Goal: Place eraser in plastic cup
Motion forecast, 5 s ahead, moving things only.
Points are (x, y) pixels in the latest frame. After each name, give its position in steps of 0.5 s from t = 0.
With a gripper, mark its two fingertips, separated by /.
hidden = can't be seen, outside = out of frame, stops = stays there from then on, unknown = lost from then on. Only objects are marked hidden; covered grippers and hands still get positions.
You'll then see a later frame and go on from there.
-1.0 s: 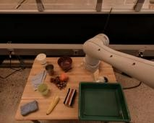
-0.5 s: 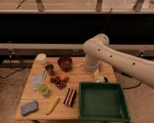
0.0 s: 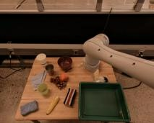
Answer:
robot's right gripper: (94, 81)/(80, 70) (94, 81)/(80, 70) (94, 81)/(80, 70) (90, 82)/(75, 72) (73, 86)/(58, 78) (68, 92)/(53, 85) (76, 95)/(61, 88) (78, 97)/(63, 90) (77, 98)/(62, 92) (76, 98)/(61, 94) (72, 97)/(66, 95)

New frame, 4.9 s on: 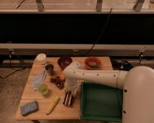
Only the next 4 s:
striped eraser: (69, 98) (65, 95) (54, 93) (45, 90) (40, 86) (39, 86) (41, 88) stops
robot's right gripper: (73, 98)/(65, 95) (67, 93)/(66, 93) (56, 90)/(55, 89) (46, 87)/(44, 87) (41, 83)/(40, 83) (40, 84)/(39, 84) (46, 86)/(37, 86) (50, 86)/(32, 84) (48, 85)/(30, 83)

